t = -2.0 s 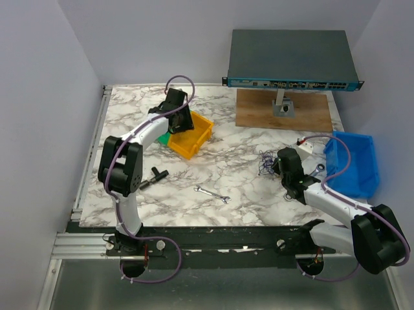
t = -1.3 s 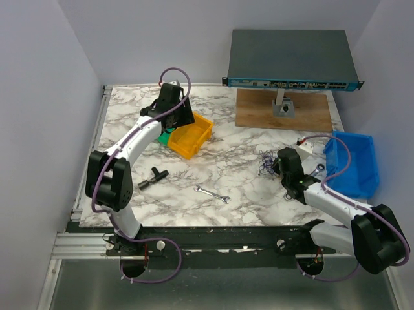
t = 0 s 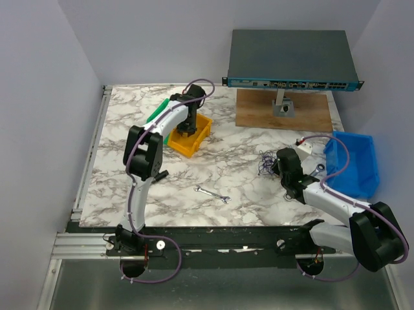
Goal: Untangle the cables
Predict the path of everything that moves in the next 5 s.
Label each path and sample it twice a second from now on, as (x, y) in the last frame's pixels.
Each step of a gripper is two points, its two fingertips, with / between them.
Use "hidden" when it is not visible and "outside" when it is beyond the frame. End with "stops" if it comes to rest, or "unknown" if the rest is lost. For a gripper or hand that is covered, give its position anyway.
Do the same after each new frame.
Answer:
tangle of thin purple, yellow and blue cables: (268, 163) (268, 163) (268, 163) (267, 163) (256, 165) (247, 167) (247, 166) (247, 164) (248, 155) (241, 156) (230, 160)
robot's left gripper: (183, 135)/(187, 135) (176, 123)/(187, 123) (198, 140)/(216, 144) (221, 149)/(235, 159) (223, 149)/(236, 159) (223, 153)/(235, 160) (228, 164)/(238, 169) (234, 170)/(234, 170) (207, 151)/(207, 151) (194, 146)/(194, 146) (198, 145)/(198, 145)
robot's right gripper: (276, 160)/(280, 162) (275, 160)/(280, 162) (250, 163)/(251, 163) (264, 157)/(278, 163) (257, 167)/(257, 168) (241, 158)/(252, 162) (248, 162)/(259, 164) (252, 167)/(254, 167) (278, 156)/(279, 157) (287, 159)/(291, 163) (256, 160)/(272, 163)

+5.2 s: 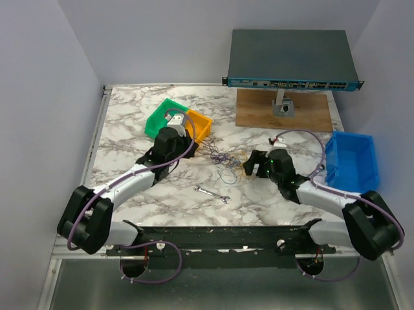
tangle of thin purple, yellow and blue cables: (226, 161) (235, 158) (245, 155) (246, 158) (234, 157) (231, 157) (230, 157) (230, 158) (229, 154) (226, 161) (223, 168)
robot's left gripper: (198, 144)/(198, 144) (197, 143)/(198, 143) (180, 144)/(180, 144) (171, 147)/(171, 147) (182, 143)/(193, 142) (209, 135)/(224, 140) (219, 149)/(235, 148) (224, 151)/(224, 151) (215, 138)/(216, 138) (143, 149)/(143, 149) (139, 139)/(139, 139)
robot's right gripper: (243, 164)/(260, 165) (232, 162)/(242, 161) (280, 155)/(281, 155) (297, 161)/(297, 161) (274, 155)/(286, 160) (257, 159)/(271, 162) (257, 158)/(271, 161) (256, 157)/(271, 162) (273, 158)/(273, 159) (304, 165)/(304, 165) (280, 155)/(295, 166)

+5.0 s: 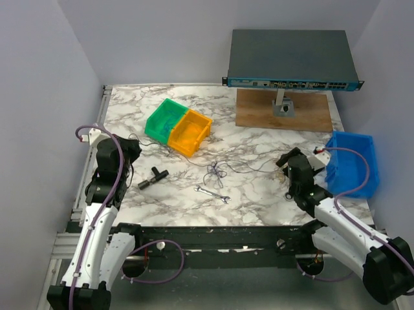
tangle of thin purple, yellow and blue cables: (223, 168) (223, 166) (223, 165) (234, 163) (278, 161) (275, 161) (272, 160) (269, 158) stops
robot's left gripper: (137, 140)/(137, 140) (153, 131)/(154, 131) (151, 128)/(152, 128) (141, 131)/(141, 131) (108, 141)/(108, 141) (140, 131)/(140, 131) (189, 143)/(189, 143) (223, 157)/(223, 157) (235, 163)/(235, 163) (233, 157)/(233, 157) (239, 163)/(239, 163)
robot's right gripper: (283, 155)/(298, 167) (231, 167)/(247, 162) (209, 171)/(222, 163) (221, 166)/(221, 166) (284, 154)/(284, 154) (259, 149)/(275, 153) (242, 156)/(253, 151) (224, 176)/(232, 165) (229, 168)/(238, 158) (231, 166)/(241, 156) (233, 164)/(234, 163)

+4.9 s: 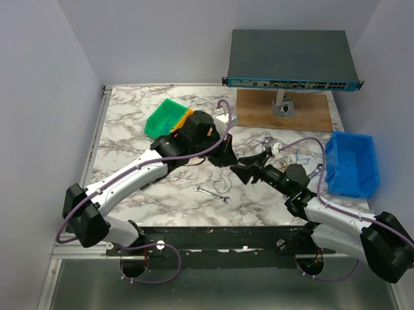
tangle of thin purple, yellow and blue cables: (267, 157) (265, 157) (275, 158) (278, 159) (278, 159) (278, 159) (278, 159) (275, 162) (268, 169) (262, 176) (263, 175)
robot's left gripper: (238, 162)/(238, 162) (213, 151)/(230, 160) (185, 167)/(202, 172) (183, 168)/(200, 173) (182, 170)/(199, 175) (183, 172)/(200, 176) (192, 150)/(211, 156) stops
robot's right gripper: (231, 167)/(237, 159) (241, 157)/(241, 157) (294, 106)/(295, 107) (371, 113)/(372, 113) (367, 143)/(368, 144) (338, 142)/(350, 156) (283, 141)/(299, 147) (266, 157)/(281, 161) (245, 158)/(262, 163) (250, 154)/(267, 156) (259, 147)/(259, 147)

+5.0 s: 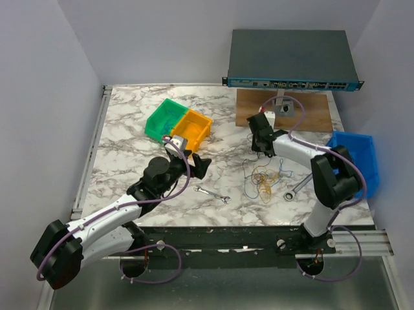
tangle of thin purple, yellow and blue cables: (263, 175) (263, 159) (243, 145) (232, 145) (231, 161) (227, 167) (225, 166) (224, 165) (232, 161) (268, 166) (278, 181)
robot's left gripper: (193, 151)/(211, 159) (203, 155)/(219, 167) (211, 156)/(225, 170) (210, 153)/(224, 165) (208, 155)/(221, 167) (216, 161)/(217, 162) (214, 157)/(214, 157) (213, 158)/(213, 158) (196, 153)/(196, 153) (167, 154)/(167, 154) (158, 155)/(158, 155)
robot's right gripper: (259, 147)/(259, 147) (260, 102)/(261, 102) (236, 108)/(236, 108) (232, 123)/(232, 123) (228, 155)/(229, 155) (218, 165)/(219, 165) (226, 167)/(238, 166) (219, 170)/(231, 167) (251, 151)/(251, 151) (331, 148)/(332, 149) (322, 143)/(322, 143)

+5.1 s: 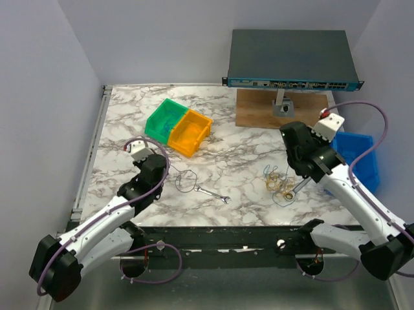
tangle of thin purple, yellow and blue cables: (278, 184) (274, 181) (272, 180) (272, 181) (269, 179) (266, 176) stops
blue plastic bin: (352, 164) (352, 164) (352, 164) (352, 164) (352, 164) (352, 164) (352, 164) (352, 164) (352, 164) (345, 166) (343, 170)
robot's left gripper: (158, 155)/(158, 155) (176, 151)/(176, 151) (207, 161)/(207, 161) (210, 162)/(210, 162) (209, 160)/(211, 163) (195, 152)/(209, 164) stops
robot's right gripper: (321, 142)/(321, 142) (292, 118)/(312, 127) (234, 165)/(247, 158) (208, 175)/(218, 166) (213, 167)/(213, 167) (256, 121)/(257, 121) (341, 104)/(341, 104) (389, 127)/(389, 128) (366, 142)/(370, 156) (322, 147)/(335, 164) (276, 145)/(291, 152)

